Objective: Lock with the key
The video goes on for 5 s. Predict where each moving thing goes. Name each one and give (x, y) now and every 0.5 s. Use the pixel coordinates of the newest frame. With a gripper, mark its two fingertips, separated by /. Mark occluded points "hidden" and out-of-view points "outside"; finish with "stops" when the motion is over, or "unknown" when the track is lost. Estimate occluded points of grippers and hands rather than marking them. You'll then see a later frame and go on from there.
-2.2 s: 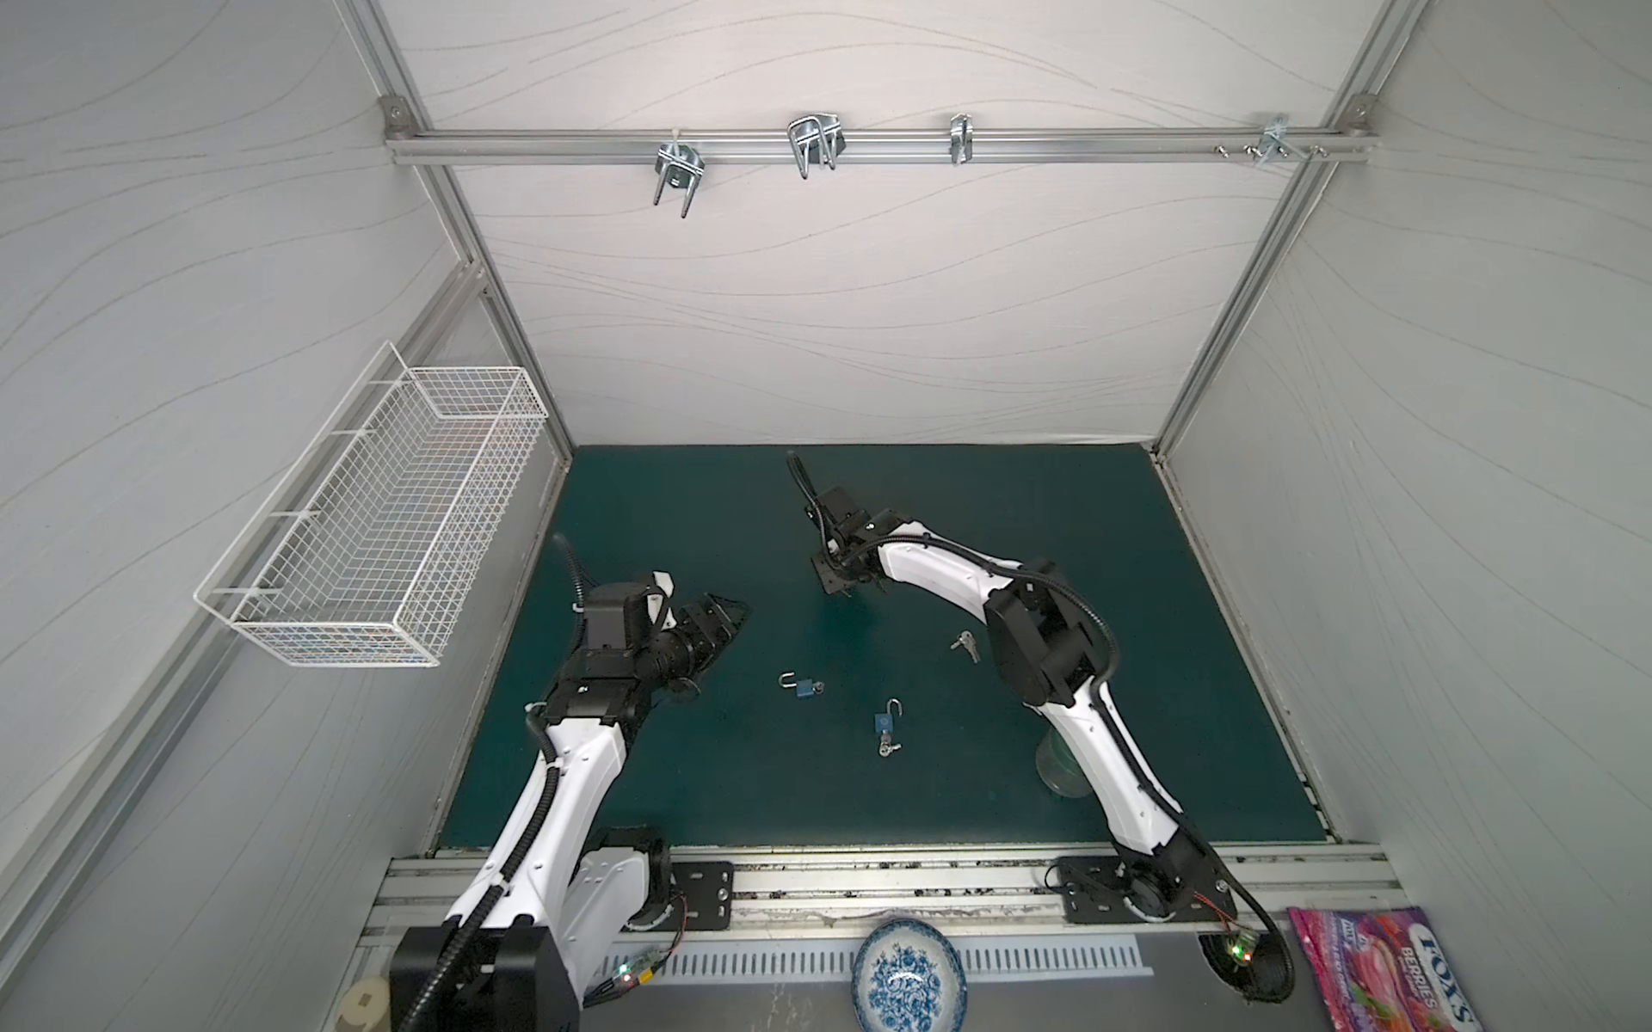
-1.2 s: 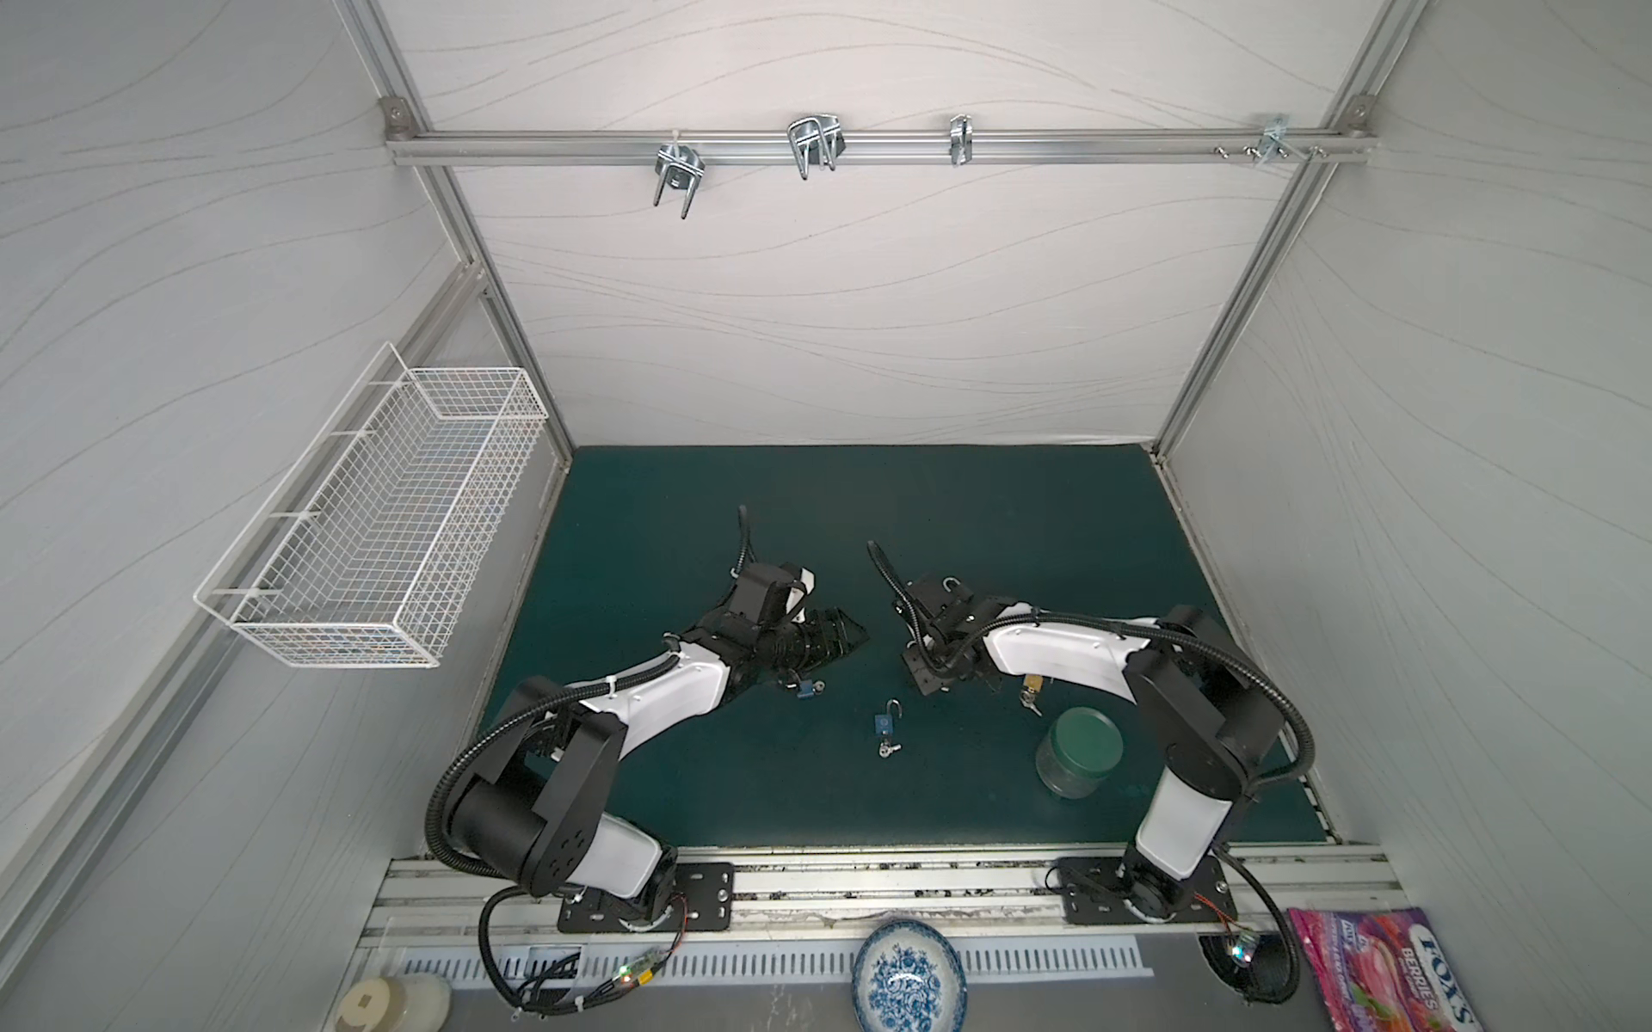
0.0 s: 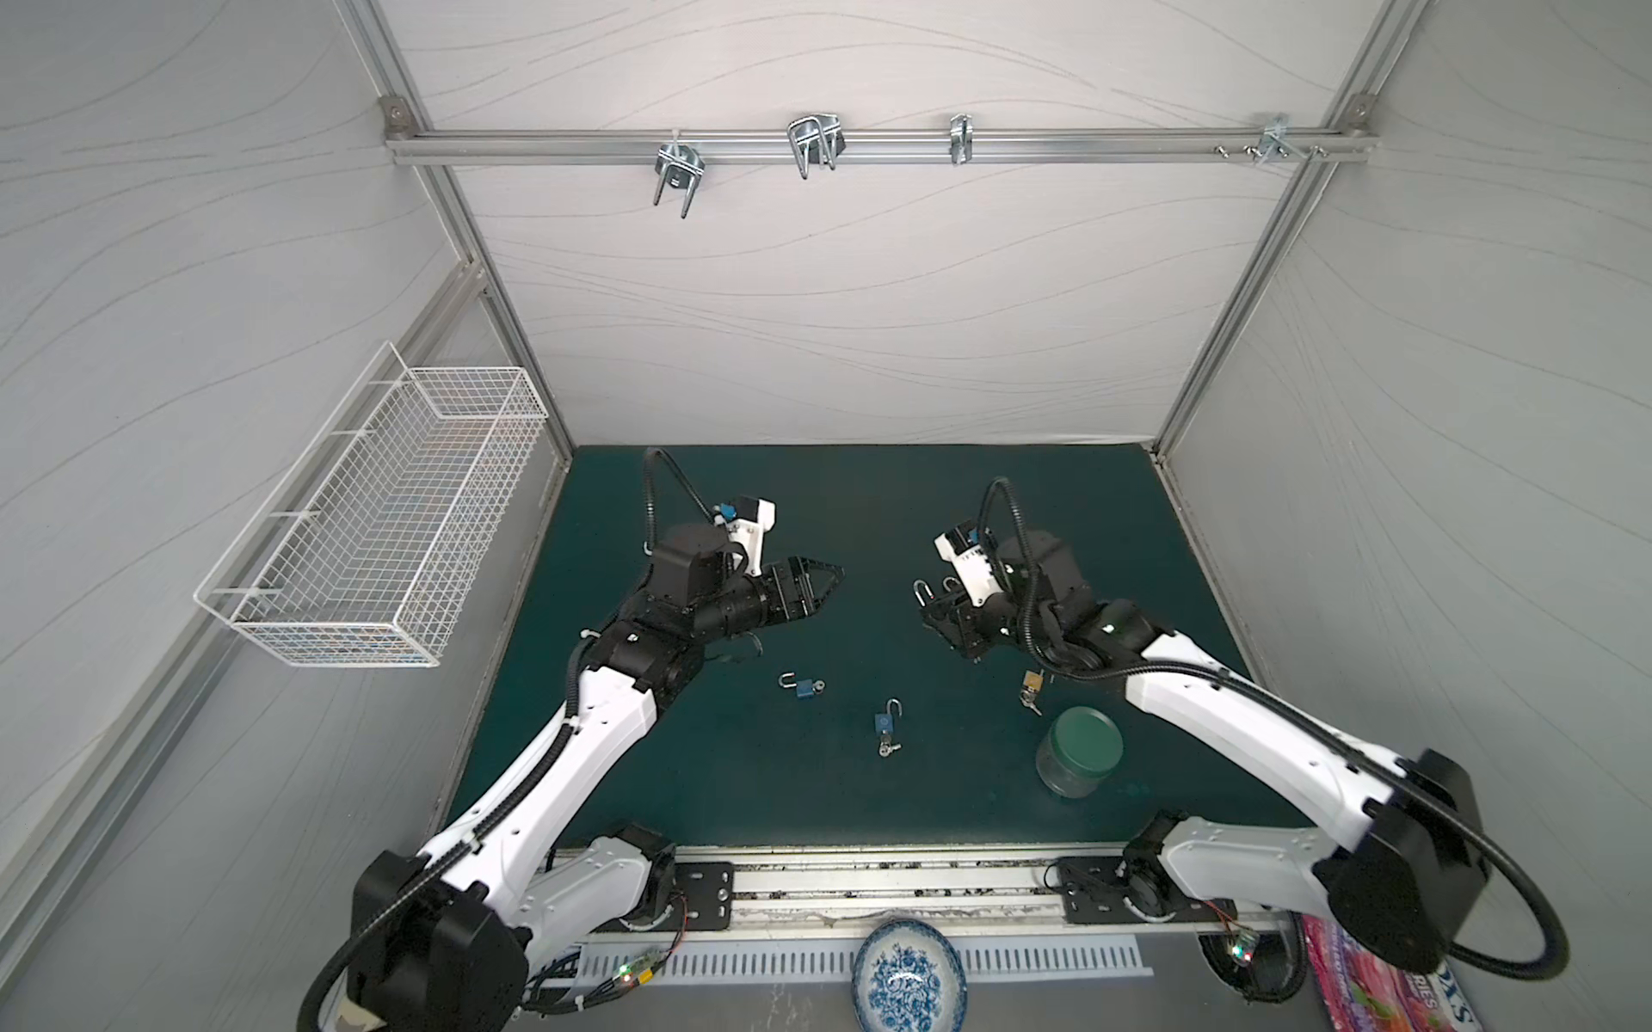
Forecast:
black padlock: (932, 606) (926, 608) (919, 612) (919, 612) (927, 611) (924, 611) (924, 611) (913, 576) (901, 550) stops
silver keys on a ring: hidden (939, 642) (933, 646) (931, 648) (939, 648) (934, 645) (942, 645) (934, 610) (927, 591) stops
left gripper: (836, 565)/(836, 580) (868, 565)/(892, 593) (894, 570)/(912, 603) (908, 582)/(913, 605) (914, 593)/(916, 604) (916, 593)/(916, 601) (916, 593)/(916, 601) (897, 550)/(899, 558) (885, 524)/(888, 531) stops
right gripper: (932, 606)/(927, 617) (923, 603)/(919, 617) (916, 604)/(913, 620) (917, 605)/(914, 620) (921, 604)/(919, 619) (919, 604)/(916, 619) (921, 604)/(919, 619) (923, 560)/(916, 592) (914, 534)/(903, 568) (903, 542)/(898, 562) (906, 547)/(901, 560)

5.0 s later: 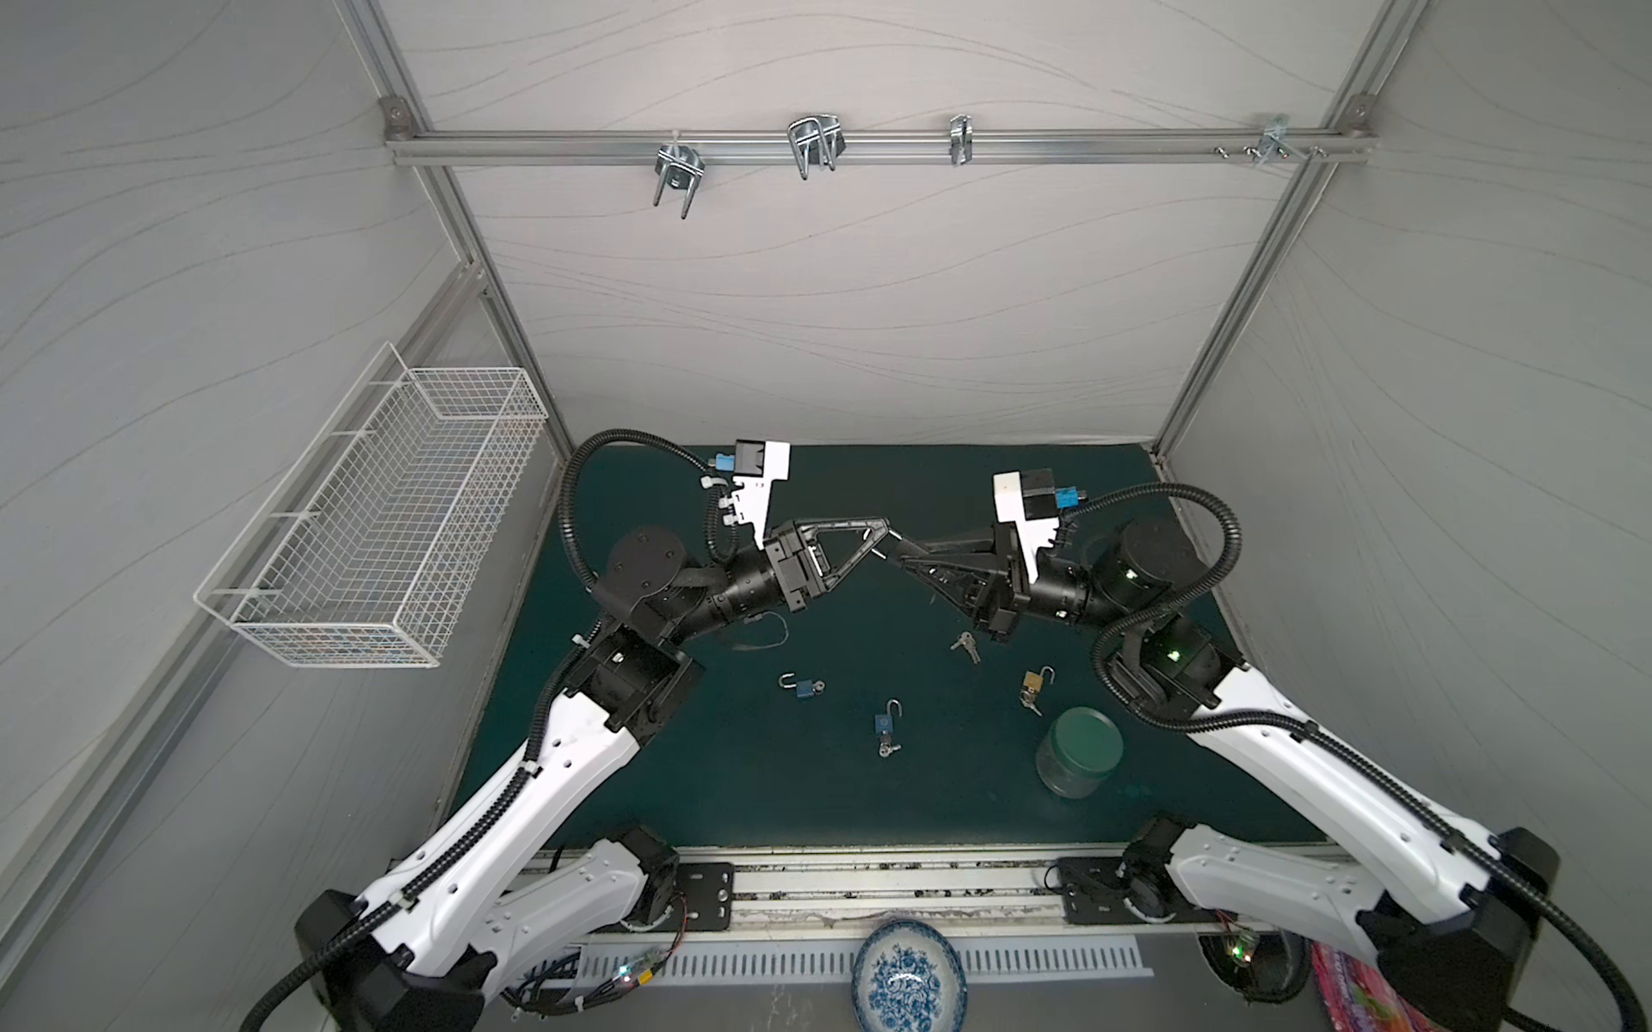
black padlock: (901, 550) (897, 543) (894, 543) (894, 544) (911, 543) (910, 549) (870, 552) (873, 549) (875, 542) (873, 529) (862, 510)
silver keys on a ring: (932, 586) (940, 586) (942, 587) (941, 587) (948, 587) (934, 588) (898, 596) (900, 588) (901, 578) (899, 568) (909, 590)
left gripper: (885, 521)/(888, 529) (888, 517)/(888, 527) (886, 518)/(886, 526) (887, 519)/(888, 528) (905, 516)/(907, 526) (906, 520)/(908, 530) (867, 526)/(867, 537) (867, 521)/(869, 532) (867, 513)/(870, 523) (864, 502)/(866, 510) (854, 482)/(856, 492)
right gripper: (906, 547)/(901, 560) (908, 545)/(903, 560) (906, 546)/(900, 561) (905, 547)/(899, 561) (918, 546)/(912, 560) (932, 556)/(925, 582) (939, 578)/(932, 622) (915, 567)/(906, 606) (898, 566)/(890, 592) (893, 575)/(890, 586) (905, 586)/(903, 596)

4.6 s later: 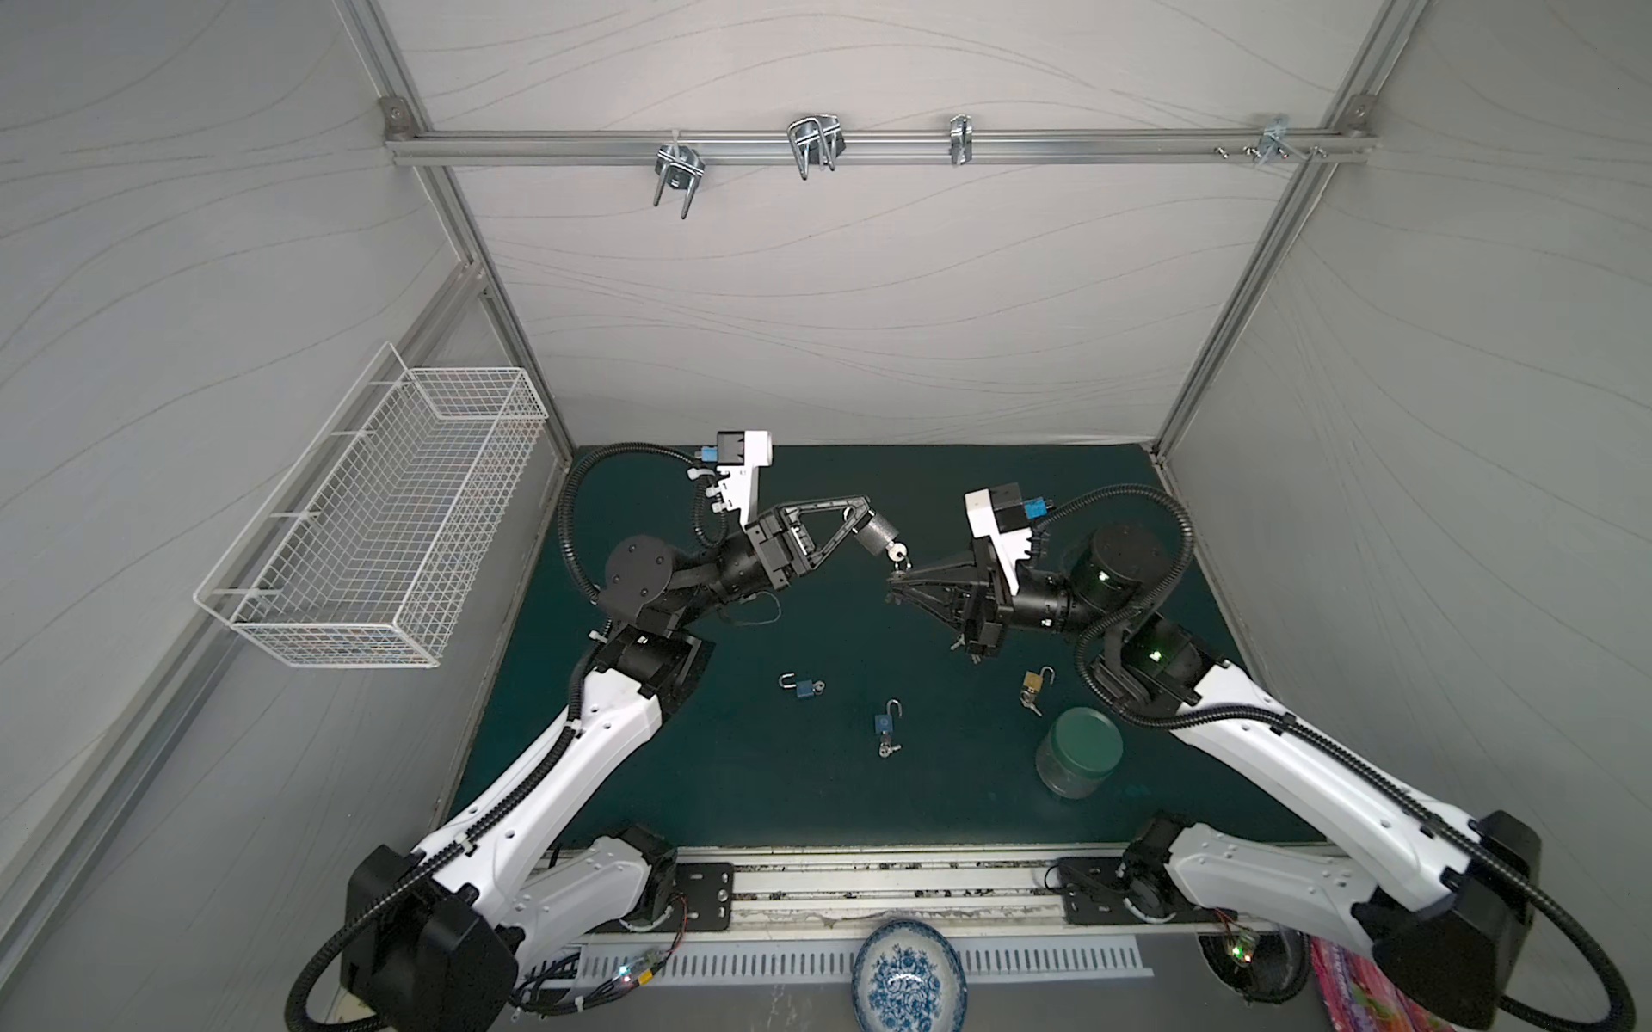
black padlock: (872, 526) (860, 506) (844, 547) (828, 600) (816, 643) (816, 646) (821, 641) (847, 609) (883, 601) stops
silver keys on a ring: (898, 568) (911, 596) (929, 619) (931, 651) (929, 673) (919, 662) (919, 660) (919, 660) (919, 660) hidden hidden
left gripper: (862, 501)/(865, 508) (852, 477)/(854, 488) (844, 521)/(844, 531) (831, 577)/(833, 587) (821, 622)/(823, 633) (819, 625)/(822, 636) (820, 620)/(823, 631) (844, 588)/(847, 599) (880, 580)/(883, 591) stops
right gripper: (893, 575)/(891, 586) (909, 588)/(906, 599) (924, 611)/(924, 622) (928, 647)/(931, 658) (928, 671)/(933, 682) (916, 651)/(924, 660) (921, 630)/(937, 646) (945, 593)/(978, 650) (891, 622)/(924, 671) (878, 604)/(891, 635) (875, 604)/(875, 620)

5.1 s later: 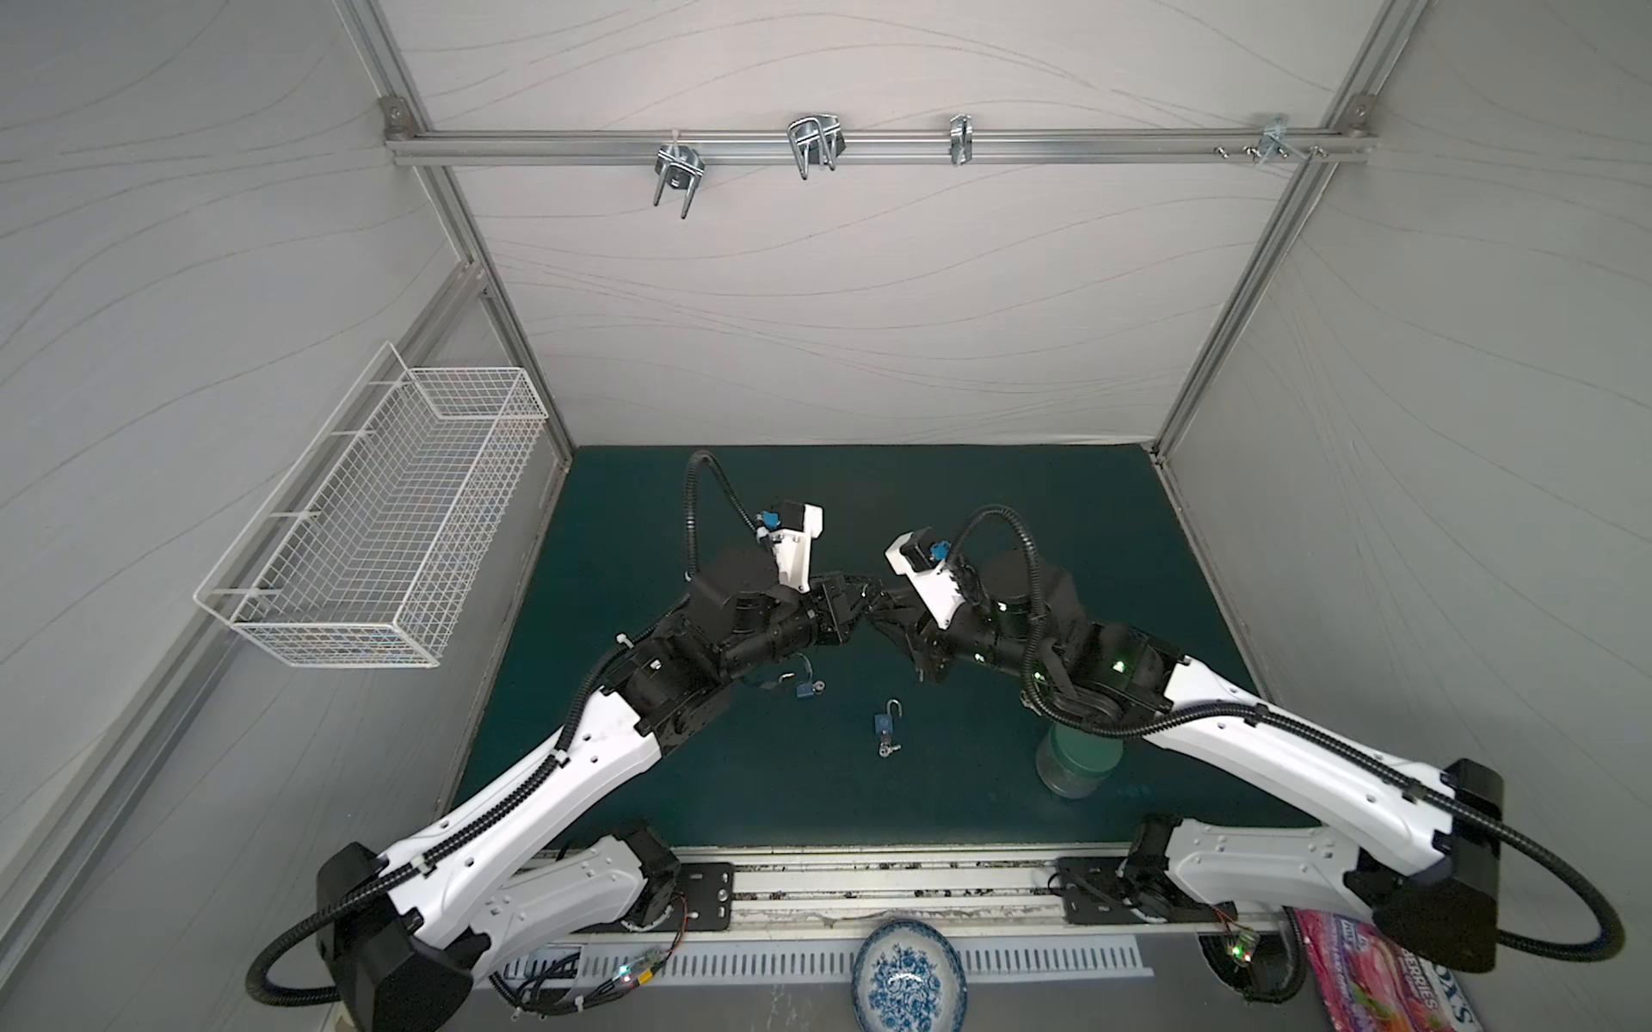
black padlock: (880, 601) (923, 610) (926, 612) (903, 609) stops
left gripper: (875, 580)/(878, 593) (866, 586)/(865, 606) (847, 606)/(847, 629) (821, 635)/(826, 658) (821, 635)/(823, 658) (813, 635)/(818, 658) (832, 650)/(835, 683) (851, 665)/(851, 707) (803, 648)/(810, 676) (777, 635)/(787, 656) (777, 633)/(787, 653)
right gripper: (875, 604)/(872, 617) (921, 611)/(917, 622) (924, 613)/(925, 621) (898, 611)/(909, 617) (896, 614)/(911, 622) (893, 611)/(916, 622) (914, 647)/(933, 668) (935, 682)/(949, 713) (891, 709)/(906, 743) (863, 733)/(883, 753) (864, 742)/(883, 753)

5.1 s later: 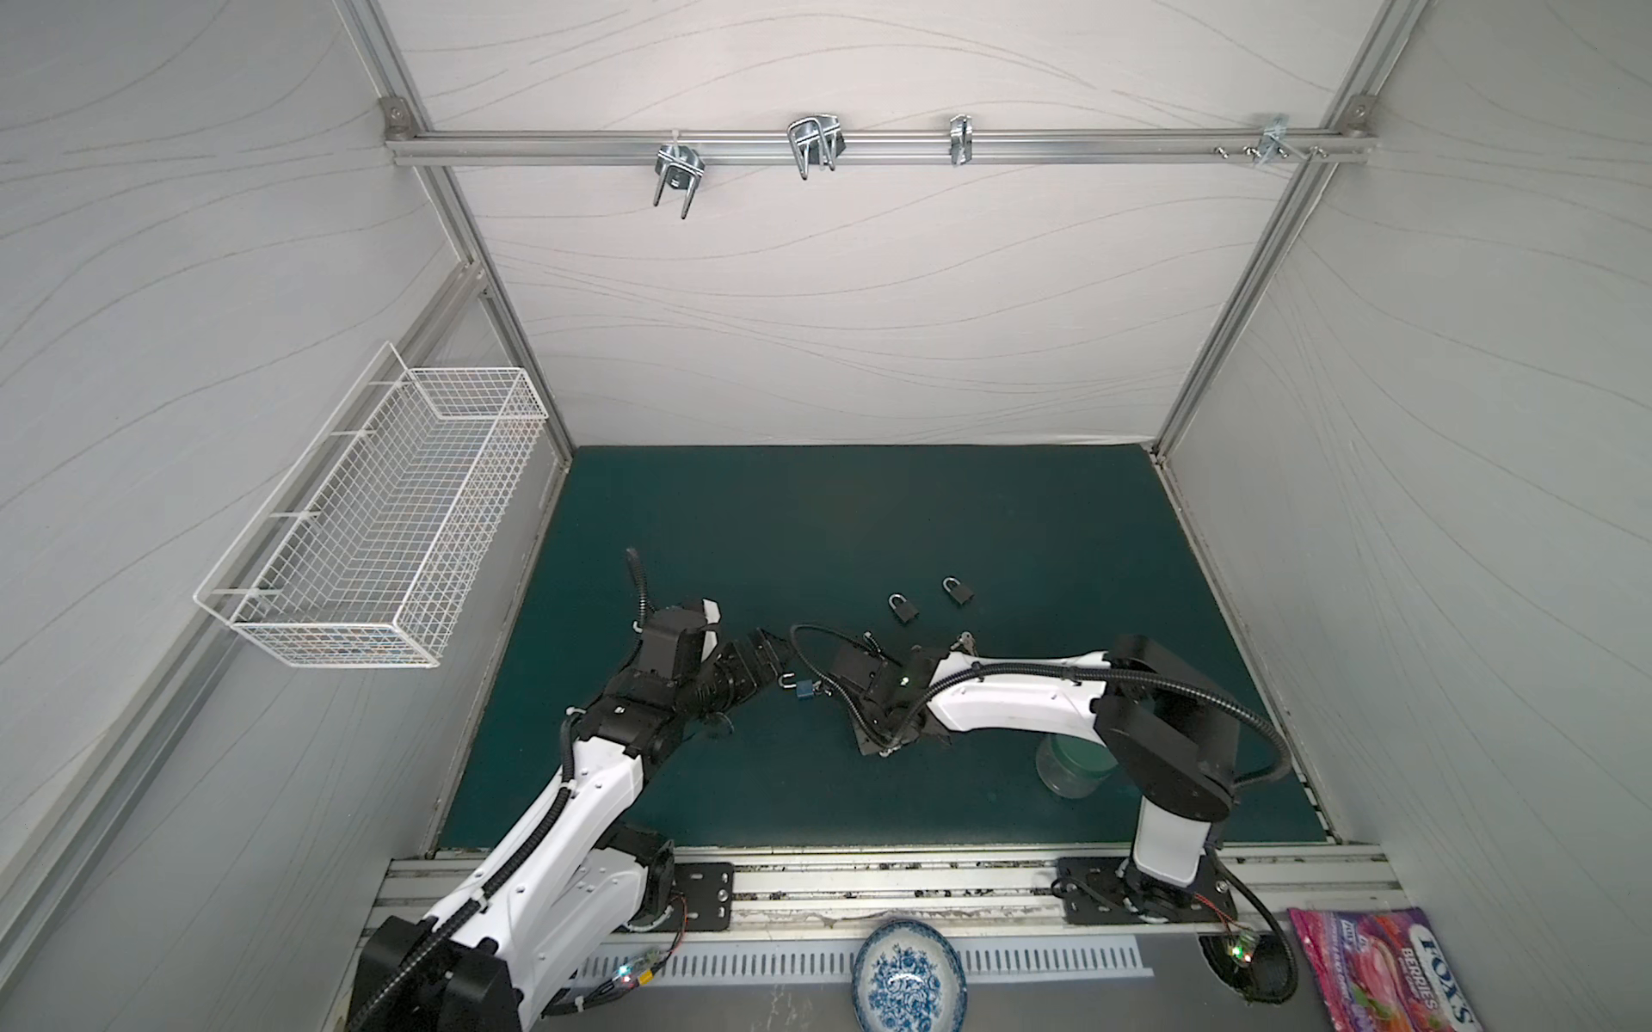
blue padlock with key: hidden hidden hidden hidden (914, 624) (919, 629) (921, 623) (921, 616) (915, 602) (900, 576) (898, 566)
left gripper: (777, 632)/(787, 653) (777, 630)/(787, 648) (820, 602)/(827, 616) (862, 574)/(867, 584) (902, 568)/(904, 576) (929, 589)/(932, 599) (929, 590)/(931, 600) (923, 588)/(923, 596) (909, 572)/(910, 580) (888, 543)/(891, 551) (890, 534)/(892, 541)
right gripper: (865, 743)/(883, 753) (870, 748)/(885, 753) (886, 697)/(895, 705) (902, 645)/(905, 656) (913, 616)/(913, 630) (917, 619)/(917, 634) (922, 616)/(922, 629) (924, 611)/(924, 624) (928, 584)/(926, 606) (928, 538)/(926, 572) (905, 553)/(907, 581)

